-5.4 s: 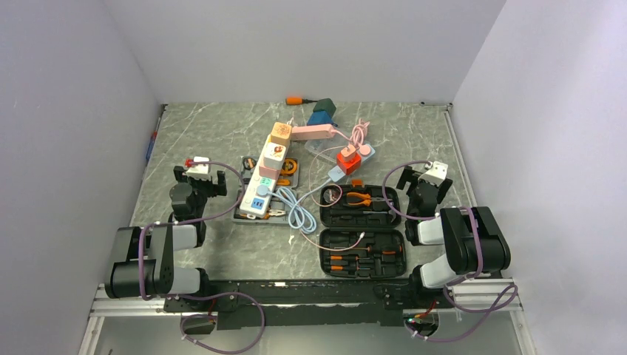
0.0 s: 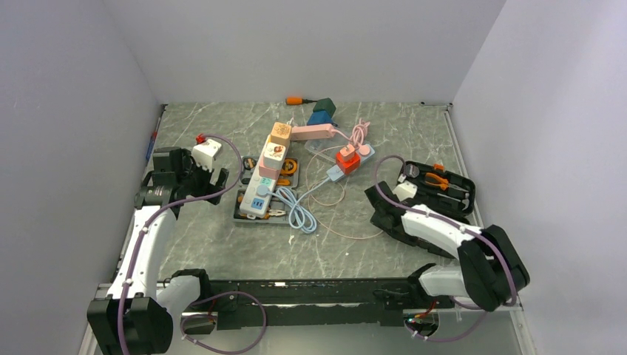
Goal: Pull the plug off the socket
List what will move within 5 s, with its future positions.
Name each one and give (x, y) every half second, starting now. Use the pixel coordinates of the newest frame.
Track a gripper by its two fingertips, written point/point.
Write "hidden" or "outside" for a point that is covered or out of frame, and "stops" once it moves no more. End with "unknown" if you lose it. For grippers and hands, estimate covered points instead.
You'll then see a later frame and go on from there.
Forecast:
white power strip: (265, 177) (266, 177) (268, 177) (269, 177) (271, 177) (272, 177) (274, 177) (275, 177) stops
round light blue plug: (263, 190) (264, 190) (266, 190) (268, 191) (270, 191) (272, 191) (274, 191) (276, 191) (278, 191) stops
coiled light blue cable: (297, 211) (298, 211) (300, 212) (302, 212) (303, 213) (305, 214) (307, 214) (308, 215) (310, 215) stops
thin pink charging cable: (338, 211) (337, 207) (336, 204) (335, 200) (334, 196) (333, 193) (333, 189) (332, 185) (331, 182) (330, 178) (329, 174)
robot's left gripper: (199, 176)/(224, 189) (200, 176)/(225, 189) (200, 176)/(226, 189) (201, 177)/(226, 190) (204, 185)/(228, 197) (208, 189)/(230, 199) (208, 185)/(229, 193) (208, 182)/(229, 191) (213, 180)/(234, 190) (221, 174)/(242, 183) (229, 175)/(242, 181)
robot's right gripper: (382, 222)/(382, 222) (372, 200)/(385, 206) (379, 214)/(386, 217) (395, 225)/(397, 226) (356, 203)/(366, 204) (289, 203)/(306, 192) (274, 205)/(287, 193) (280, 202)/(295, 189) (288, 199)/(292, 195) (292, 199)/(295, 197) (300, 202)/(303, 200)

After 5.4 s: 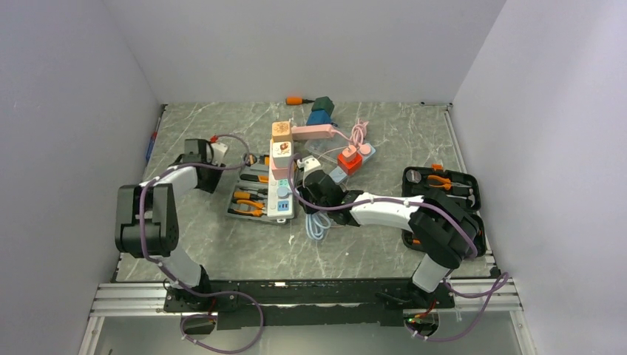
white power strip: (281, 177) (282, 180) (282, 182) (282, 184) (283, 186) (283, 188) (283, 190) (284, 192) (284, 194) stops
round light blue plug: (283, 191) (284, 193) (285, 195) (285, 198) (286, 200) (287, 202) (288, 204) (289, 206) (289, 208) stops
grey tool case: (262, 188) (258, 190) (254, 191) (250, 192) (246, 194) (242, 195) (239, 196) (235, 198) (231, 199) (227, 201) (223, 202)
clear plastic organizer box: (330, 147) (328, 147) (325, 146) (323, 145) (320, 145) (317, 144) (315, 144) (312, 143) (310, 143) (307, 142) (305, 142)
green and blue cube adapters: (321, 111) (320, 113) (320, 115) (319, 117) (318, 119) (317, 121) (316, 123) (315, 125) (314, 127) stops
pink power strip: (312, 132) (312, 134) (311, 135) (311, 137) (311, 139) (310, 140) (310, 142) (309, 143) stops
white and pink cube adapters: (282, 159) (283, 161) (283, 163) (284, 165) (284, 167) (285, 169) (285, 171) (286, 173) (286, 175) stops
tan and yellow cube adapters: (281, 133) (281, 136) (281, 138) (281, 140) (282, 142) (282, 144) (282, 146) (282, 148) (282, 151) stops
coiled light blue cable: (315, 217) (316, 218) (317, 219) (318, 221) (319, 222) (320, 223) (321, 225) (322, 226) (323, 227) stops
bundled pink cable: (358, 134) (356, 135) (354, 136) (353, 136) (351, 137) (350, 138) (348, 138) (347, 139) (345, 139) stops
thin pink charging cable: (328, 172) (328, 173) (329, 175) (329, 176) (329, 177) (330, 179) (330, 180) (330, 182) stops
robot's left gripper: (198, 182)/(211, 188) (198, 164)/(221, 171) (229, 171)/(246, 177) (236, 175)/(244, 177) (237, 172)/(238, 172) (213, 179)/(215, 180) (153, 205)/(166, 211) (212, 176)/(232, 194) (231, 211)/(245, 232) (221, 213)/(230, 238) (194, 228)/(205, 252)
robot's right gripper: (301, 200)/(304, 199) (305, 201)/(308, 200) (306, 197)/(309, 196) (311, 198)/(314, 197) (312, 199)/(315, 198) (313, 195)/(316, 195) (314, 202)/(317, 201) (311, 213)/(314, 212) (314, 211)/(319, 210) (323, 187)/(332, 187) (342, 152)/(353, 154)

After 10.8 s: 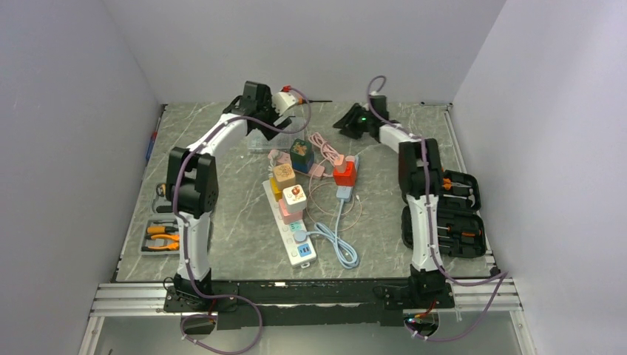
clear plastic organizer box: (275, 135) (270, 133) (264, 131) (258, 129) (247, 128) (235, 128) (222, 127) (211, 126) stops
robot's left gripper: (262, 111)/(277, 131) (294, 113)/(304, 134) (303, 118)/(311, 140) (261, 117)/(273, 136) (254, 111)/(270, 127) (263, 91)/(277, 111) (259, 105)/(270, 124) (219, 120)/(235, 136) (201, 109)/(223, 127) (227, 167)/(245, 193) (236, 186)/(246, 217)
robot's right gripper: (333, 127)/(339, 132) (351, 136)/(357, 141) (352, 138)/(358, 143) (350, 139)/(356, 144) (351, 134)/(357, 139) (340, 138)/(346, 142) (339, 138)/(345, 141) (335, 138)/(341, 141) (335, 132)/(347, 136) (326, 200)/(340, 198) (320, 242)/(333, 235)

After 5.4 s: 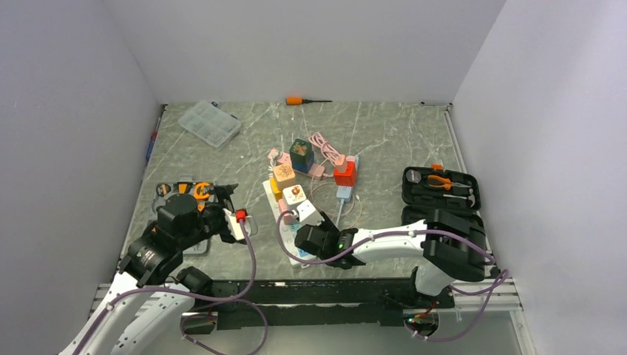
white power strip: (289, 222) (285, 220) (279, 220) (279, 215) (278, 210) (277, 208) (279, 207) (279, 206) stops
round light blue plug: hidden hidden (287, 233) (285, 225) (282, 218) (281, 215) (286, 217) (287, 215) stops
white and pink cube adapters: (293, 203) (289, 201) (283, 200) (280, 192) (278, 185) (277, 183) (286, 185) stops
tan and yellow cube adapters: (283, 179) (281, 178) (277, 175) (274, 168) (272, 162) (270, 161) (279, 163) (284, 163) stops
coiled light blue cable: (337, 245) (335, 248) (327, 253) (320, 249) (315, 244) (313, 242) (312, 248) (310, 249) (310, 247) (313, 245) (316, 242)
robot's left gripper: (239, 185)/(249, 217) (249, 203)/(250, 232) (262, 224)/(255, 246) (272, 234)/(262, 250) (279, 229)/(272, 241) (282, 234)/(274, 247) (283, 232)/(281, 239) (282, 228)/(280, 235) (279, 226)/(276, 233) (278, 225)/(275, 232) (275, 228)/(271, 235)
robot's right gripper: (316, 237)/(327, 228) (313, 235)/(314, 233) (301, 237)/(302, 236) (298, 224)/(300, 222) (298, 221)/(300, 220) (295, 218)/(296, 217) (297, 223)/(308, 217) (303, 220)/(318, 209) (294, 225)/(307, 212) (295, 214)/(296, 213) (298, 201)/(299, 201)

